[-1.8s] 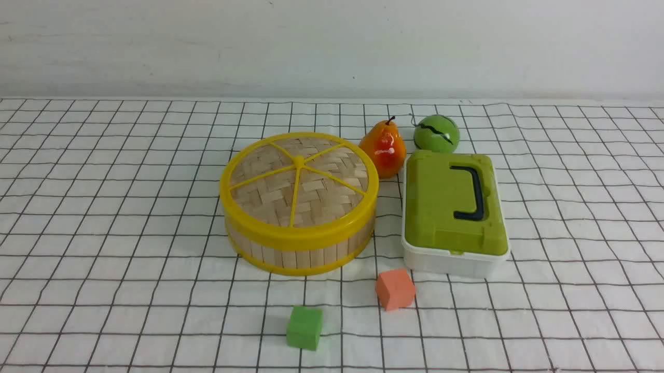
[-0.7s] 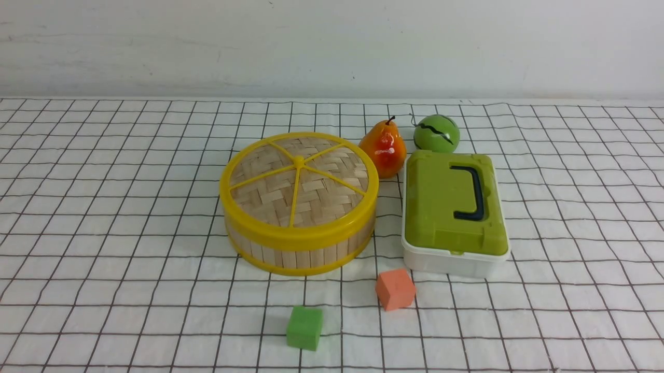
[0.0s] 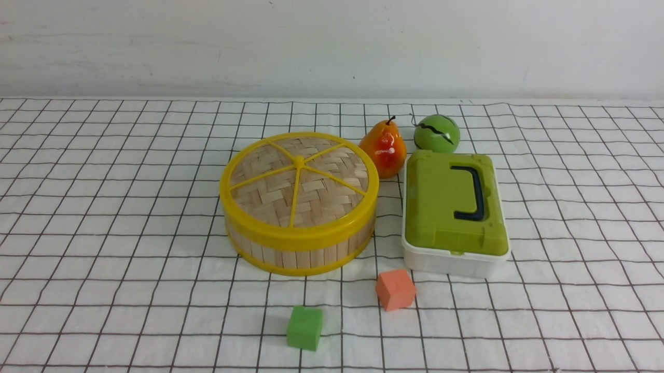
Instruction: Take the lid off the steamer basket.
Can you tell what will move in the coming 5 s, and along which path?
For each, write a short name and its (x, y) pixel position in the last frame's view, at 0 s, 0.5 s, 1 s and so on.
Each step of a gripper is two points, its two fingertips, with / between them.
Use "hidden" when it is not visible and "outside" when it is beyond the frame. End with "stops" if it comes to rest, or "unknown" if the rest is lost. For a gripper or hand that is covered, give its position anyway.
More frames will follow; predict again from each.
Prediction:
yellow-rimmed woven steamer lid: (299, 185) (299, 185) (299, 185) (299, 185) (299, 185) (299, 185) (299, 185) (299, 185) (296, 170) (213, 73) (149, 135)
robot's left gripper: outside outside outside outside (87, 252)/(87, 252) (246, 188)/(246, 188) (279, 140)/(302, 144) (291, 157)/(315, 161) (295, 160)/(304, 161) (212, 16)/(223, 17) (109, 141)/(118, 140)

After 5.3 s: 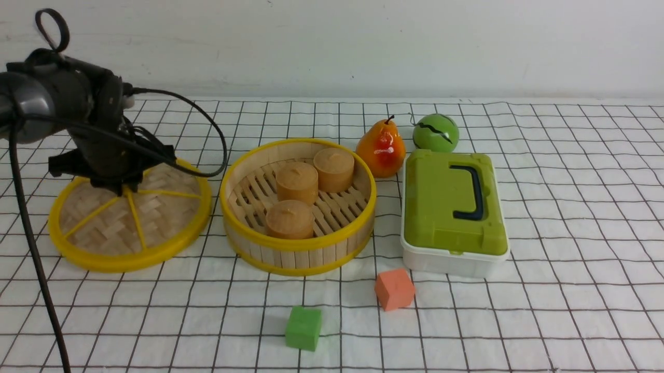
robot's left gripper: (122, 186)/(132, 185) (89, 78)/(96, 77) outside (91, 284)/(91, 284) (18, 293)/(18, 293) outside outside outside outside outside outside

